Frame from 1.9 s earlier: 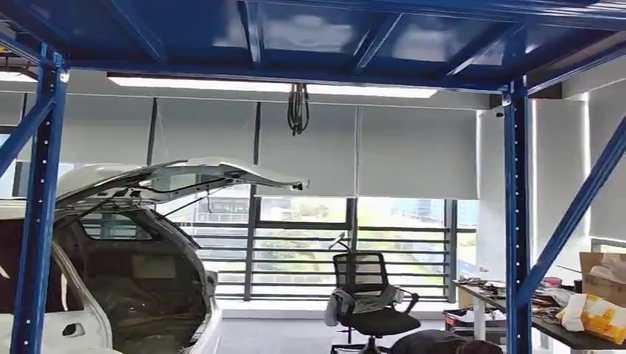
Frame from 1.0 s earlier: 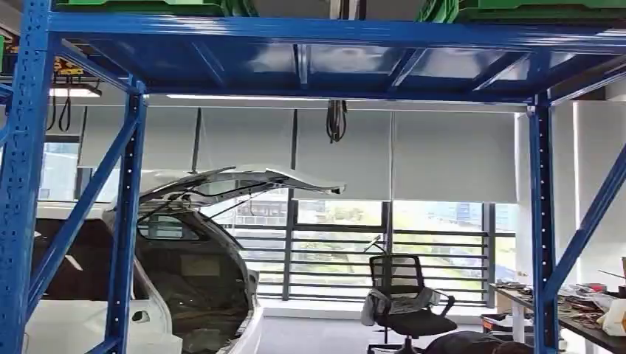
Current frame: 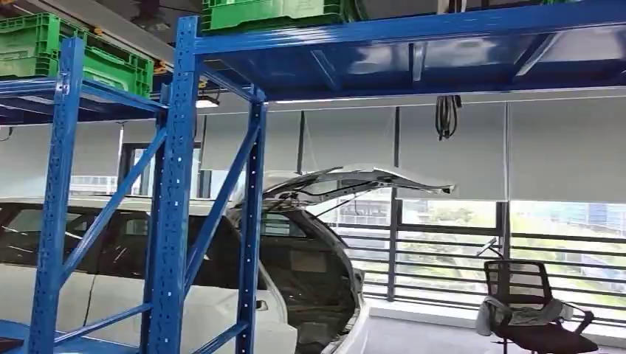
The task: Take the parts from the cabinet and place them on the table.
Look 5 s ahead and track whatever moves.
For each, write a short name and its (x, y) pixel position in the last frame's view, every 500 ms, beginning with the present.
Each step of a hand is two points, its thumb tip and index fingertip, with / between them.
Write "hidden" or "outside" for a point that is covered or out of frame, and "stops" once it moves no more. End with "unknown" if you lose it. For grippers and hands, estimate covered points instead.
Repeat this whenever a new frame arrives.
human hand on the left: outside outside outside outside outside outside (104, 159)/(96, 152) (162, 162)/(155, 155) (235, 166)/(228, 159) (293, 171)/(286, 165) (358, 174)/(351, 167)
human hand on the right: outside outside outside outside outside (100, 261)/(90, 269) (162, 251)/(153, 258) (231, 249)/(223, 255) (297, 249)/(290, 255) (360, 254)/(352, 259) (426, 258)/(418, 263)

